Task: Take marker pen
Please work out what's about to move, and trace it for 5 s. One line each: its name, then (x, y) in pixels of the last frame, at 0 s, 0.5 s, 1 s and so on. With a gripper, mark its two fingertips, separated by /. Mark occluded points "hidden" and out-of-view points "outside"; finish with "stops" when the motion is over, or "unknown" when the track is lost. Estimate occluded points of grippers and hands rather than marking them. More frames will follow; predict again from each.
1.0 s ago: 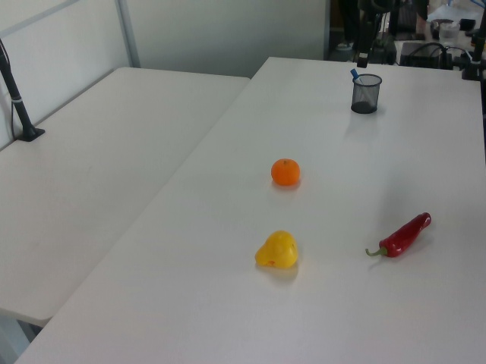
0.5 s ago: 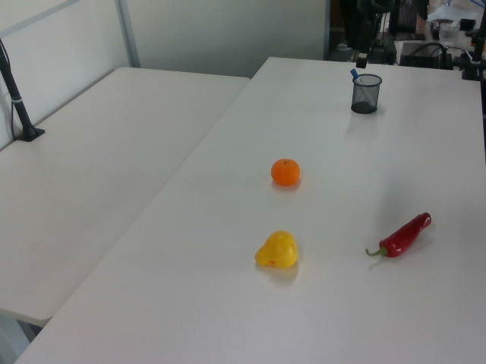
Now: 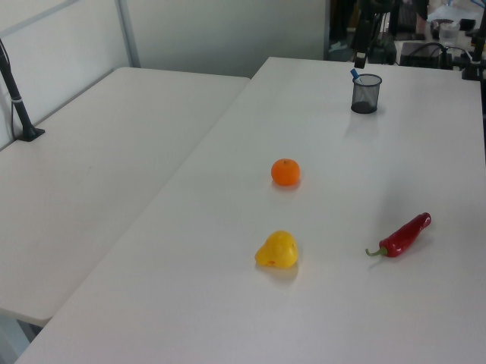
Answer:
blue and white marker pen: (363, 89) (363, 89) (363, 89) (363, 89) (363, 89) (363, 89) (363, 89) (363, 89) (362, 90) (363, 83) (364, 50)
gripper: (366, 57)/(359, 68) (363, 52)/(354, 62) (362, 24)/(348, 35) (363, 21)/(346, 33) (361, 41)/(344, 53) (356, 55)/(343, 67) (356, 62)/(345, 74) (352, 70)/(346, 77) (351, 72)/(348, 76) (351, 65)/(348, 68) (353, 30)/(350, 34)

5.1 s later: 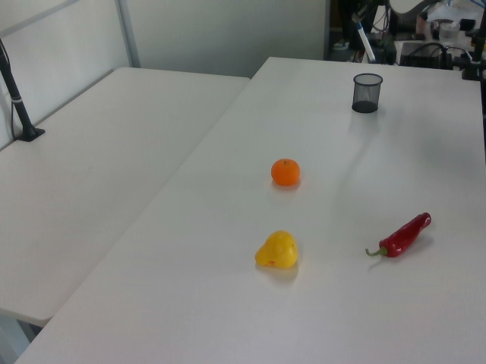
blue and white marker pen: (364, 40) (357, 48) (346, 90) (342, 139) (335, 183) (328, 198) (327, 199) (325, 203) stops
gripper: (354, 21)/(351, 24) (343, 26)/(340, 29) (329, 69)/(326, 71) (321, 122)/(318, 124) (313, 166)/(310, 169) (304, 188)/(301, 191) (301, 186)/(297, 191) (305, 175)/(292, 192) (320, 140)/(305, 155) (369, 76)/(352, 87) (392, 47)/(375, 56)

